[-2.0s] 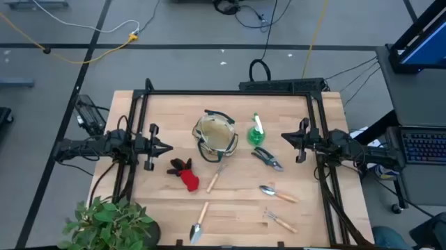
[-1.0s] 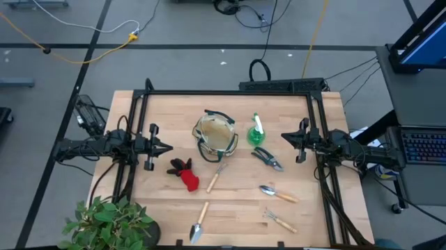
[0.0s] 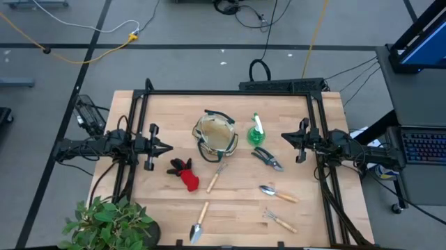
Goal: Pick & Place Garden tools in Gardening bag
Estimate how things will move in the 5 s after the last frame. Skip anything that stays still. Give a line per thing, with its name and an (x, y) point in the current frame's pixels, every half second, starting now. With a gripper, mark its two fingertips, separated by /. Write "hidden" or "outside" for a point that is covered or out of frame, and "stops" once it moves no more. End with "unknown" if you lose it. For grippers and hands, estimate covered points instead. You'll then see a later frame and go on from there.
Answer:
robot's left gripper: (173, 148)/(173, 149) (173, 148)/(173, 149) (173, 148)/(173, 149) (173, 148)/(173, 149) (173, 148)/(173, 149) (173, 148)/(173, 149) (173, 148)/(173, 149) (169, 144)/(169, 145) (166, 139)/(166, 141) (168, 130)/(168, 131) (181, 130)/(181, 131)
robot's right gripper: (280, 137)/(280, 137) (280, 137)/(280, 137) (280, 137)/(280, 137) (280, 137)/(280, 137) (280, 137)/(280, 137) (280, 137)/(280, 137) (280, 137)/(280, 137) (280, 137)/(280, 137) (281, 136)/(281, 136) (290, 129)/(290, 127) (284, 133)/(284, 127)

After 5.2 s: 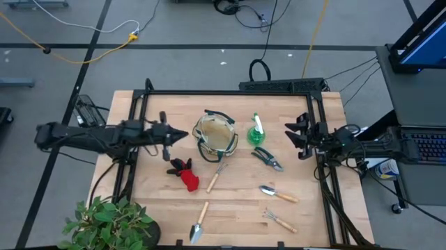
garden fork with wooden handle: (217, 178) (217, 178) (217, 178) (217, 178) (217, 178) (217, 178) (217, 178) (217, 178) (218, 175) (218, 168) (217, 149)
robot's left gripper: (189, 134)/(190, 135) (203, 150)/(203, 157) (209, 171)/(209, 177) (213, 177)/(214, 182) (219, 181)/(220, 186) (217, 177)/(219, 183) (213, 174)/(216, 180) (213, 175)/(216, 181) (215, 179)/(216, 182) (217, 167)/(217, 170) (215, 144)/(215, 147)
robot's right gripper: (283, 133)/(283, 128) (281, 134)/(281, 129) (277, 136)/(278, 131) stops

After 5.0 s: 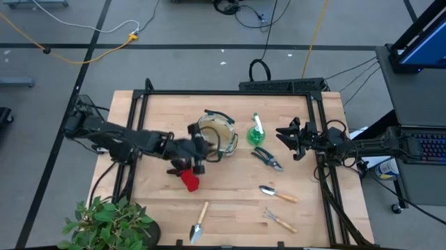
garden fork with wooden handle: (217, 149) (216, 131) (215, 132) (214, 138) (215, 143) (215, 146) stops
robot's left gripper: (215, 144)/(215, 147) (210, 126)/(210, 129) (216, 128)/(215, 131) (215, 138)/(214, 140) (217, 135)/(215, 142) (216, 125)/(214, 133) (210, 113)/(210, 123) (205, 113)/(206, 123) stops
robot's right gripper: (276, 137)/(276, 132) (276, 137)/(276, 132) (276, 137)/(275, 132) (276, 137)/(275, 132) (274, 137)/(274, 133) (273, 138)/(274, 134) (265, 146)/(264, 140) (262, 165)/(261, 159) (279, 191)/(279, 186) (284, 200)/(284, 195) (282, 200)/(283, 195)

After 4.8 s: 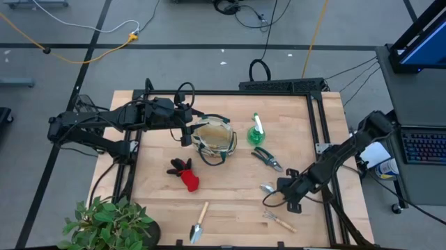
narrow trowel with wooden handle: (279, 193) (278, 194) (264, 196) (248, 181) (238, 146) (228, 135) (222, 136) (220, 139) (219, 143) stops
robot's left gripper: (204, 113)/(206, 123) (204, 113)/(206, 123) (204, 114)/(205, 124) (203, 115)/(204, 125) (203, 118)/(204, 128) (198, 129)/(199, 138) (200, 134)/(200, 143) (200, 134)/(200, 143) (200, 134)/(200, 143) (200, 134)/(200, 143) (203, 155)/(200, 164)
robot's right gripper: (283, 200)/(283, 195) (282, 198)/(282, 195) (269, 200)/(268, 197) (248, 185)/(247, 182) (232, 144)/(232, 141) (216, 133)/(217, 129) (221, 136)/(222, 133) (225, 141)/(226, 137) (224, 141)/(225, 135) (223, 140)/(224, 133) (229, 148)/(229, 141)

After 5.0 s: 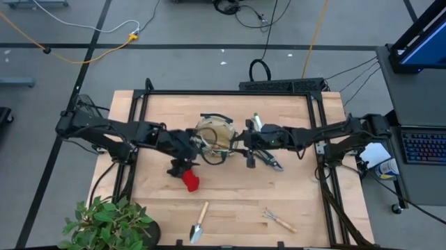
wide trowel with wooden handle: (199, 224) (199, 224) (199, 224) (199, 224) (199, 224) (203, 225) (211, 219) (216, 195) (215, 155) (212, 137) (215, 139)
robot's left gripper: (203, 155)/(200, 164) (209, 187)/(202, 195) (207, 211)/(199, 216) (210, 210)/(203, 215) (208, 211)/(200, 214) (208, 211)/(201, 213) (207, 210)/(205, 211) (214, 188)/(212, 191) (209, 144)/(209, 147) (201, 127)/(201, 129) (211, 136)/(209, 139)
robot's right gripper: (229, 148)/(229, 141) (232, 164)/(231, 157) (235, 176)/(233, 168) (235, 176)/(233, 168) (235, 176)/(233, 168) (235, 176)/(233, 168) (235, 176)/(233, 168) (236, 176)/(234, 168) stops

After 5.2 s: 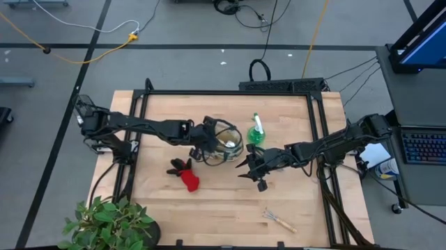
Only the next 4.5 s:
hand rake with wooden handle: (280, 222) (280, 222) (280, 222) (280, 222) (280, 222) (280, 222) (280, 222) (280, 222) (278, 216) (276, 210)
robot's left gripper: (214, 137)/(213, 140) (213, 138)/(211, 144) (215, 138)/(211, 147) (215, 130)/(212, 139) (215, 127)/(213, 137) stops
robot's right gripper: (237, 175)/(235, 168) (238, 175)/(236, 168) (242, 181)/(240, 172) (254, 196)/(253, 187) (267, 217)/(266, 208) (280, 226)/(281, 218) (280, 226)/(281, 218) (278, 224)/(278, 217) (278, 215)/(278, 213) (270, 201)/(270, 199)

